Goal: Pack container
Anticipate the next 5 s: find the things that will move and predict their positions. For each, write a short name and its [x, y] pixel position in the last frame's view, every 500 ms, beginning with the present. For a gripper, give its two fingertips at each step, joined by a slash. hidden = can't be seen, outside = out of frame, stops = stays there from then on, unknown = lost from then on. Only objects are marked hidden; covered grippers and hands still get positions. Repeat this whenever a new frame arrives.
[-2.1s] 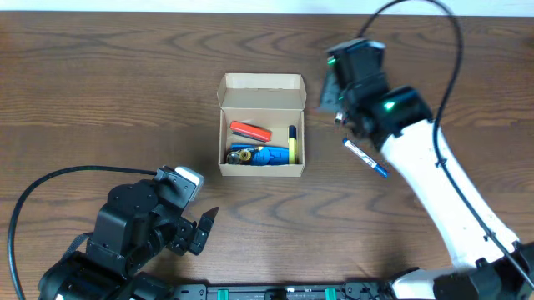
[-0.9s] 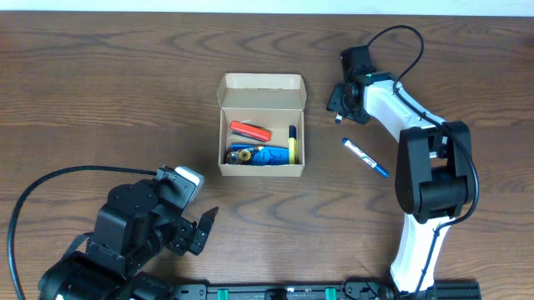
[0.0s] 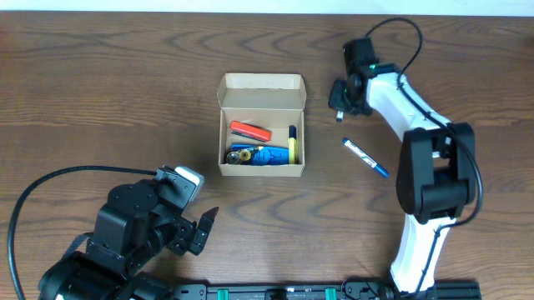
black-capped white marker: [344, 94] hidden hidden [258, 142] [265, 144] stops
blue-capped white marker: [365, 157] [365, 157] hidden hidden hidden [365, 157] [365, 157] [365, 157] [365, 157] [361, 157] [357, 128]
robot's right gripper: [343, 103]/[345, 104] [303, 66]/[305, 65] [274, 135]/[274, 133] [268, 152]/[269, 141] [270, 130]/[280, 104] [318, 150]/[350, 111] [342, 155]/[376, 128] [345, 159]/[373, 139] [343, 161]/[363, 147] [351, 151]/[352, 151] [350, 121]/[350, 121]

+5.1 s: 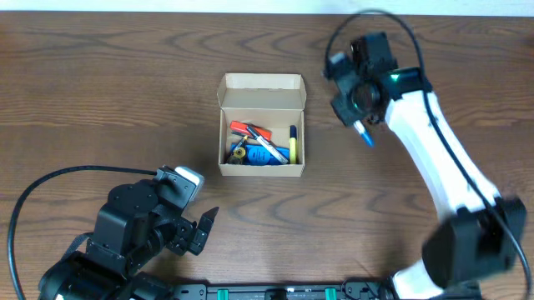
blue-capped white marker: [356, 122] [267, 121] [255, 149] stops
cardboard box with hinged lid: [262, 126] [262, 126] [262, 126] [262, 126] [262, 126] [262, 126] [262, 126] [262, 126] [263, 125] [262, 119] [265, 108]
robot's left gripper: [175, 184]/[216, 209] [175, 184]/[216, 209] [175, 184]/[216, 209] [175, 184]/[216, 209] [175, 184]/[216, 209] [171, 168]/[214, 192] [156, 111]/[197, 115] [196, 109]/[208, 106] [222, 93]/[223, 92] [227, 97]/[228, 96] [230, 80]/[230, 79]
robot's right gripper: [342, 102]/[343, 102] [248, 112]/[248, 112] [237, 145]/[237, 144] [240, 146]/[250, 121] [324, 97]/[324, 97] [331, 122]/[331, 122] [322, 120]/[322, 120] [313, 112]/[313, 112] [305, 108]/[305, 108] [303, 94]/[303, 94] [303, 81]/[303, 81]

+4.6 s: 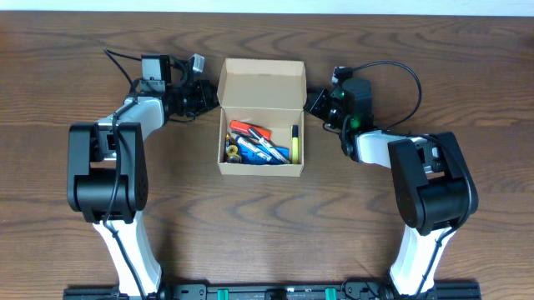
cardboard box with hinged lid: [262, 118] [265, 106] [264, 122] [262, 137] stops
robot's left gripper: [229, 94]/[229, 94] [231, 76]/[231, 76] [230, 63]/[230, 63] [230, 89]/[230, 89] [217, 123]/[218, 123] [220, 135]/[221, 135] [227, 151]/[227, 152] [224, 154]/[225, 155] [204, 148]/[205, 148] [211, 162]/[211, 162] [215, 163]/[216, 163]
robot's right gripper: [302, 90]/[302, 90] [306, 76]/[306, 76] [300, 76]/[300, 76] [290, 84]/[290, 84] [293, 123]/[293, 123] [300, 141]/[300, 141] [297, 151]/[297, 151] [303, 144]/[303, 144] [327, 145]/[327, 145] [315, 137]/[315, 137] [309, 125]/[309, 125]

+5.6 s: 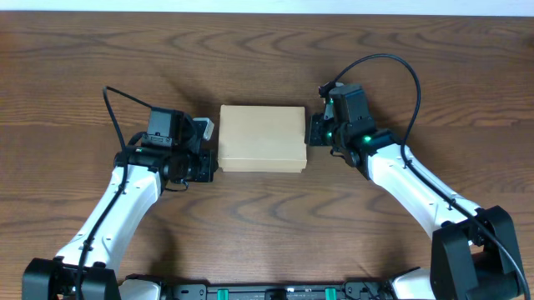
robot's left gripper: [216, 165]/[216, 165] [205, 167]/[206, 167] [182, 162]/[220, 172] [182, 164]/[220, 174] [166, 161]/[207, 169] [123, 163]/[173, 167] [145, 175]/[187, 178] [152, 174]/[192, 179] stops
robot's right gripper: [309, 123]/[309, 123] [333, 138]/[333, 138] [324, 180]/[362, 174] [323, 184]/[361, 178] [323, 184]/[361, 178] [323, 184]/[361, 178] [323, 184]/[361, 178] [323, 184]/[361, 179] [323, 184]/[361, 179] [330, 181]/[371, 173] [339, 191]/[379, 178]

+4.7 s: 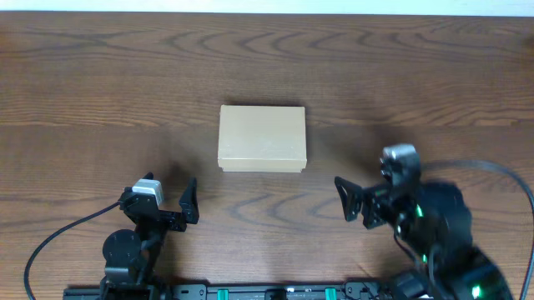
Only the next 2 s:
robot's right gripper: [338, 178]/[380, 166] [337, 196]/[375, 183] stops

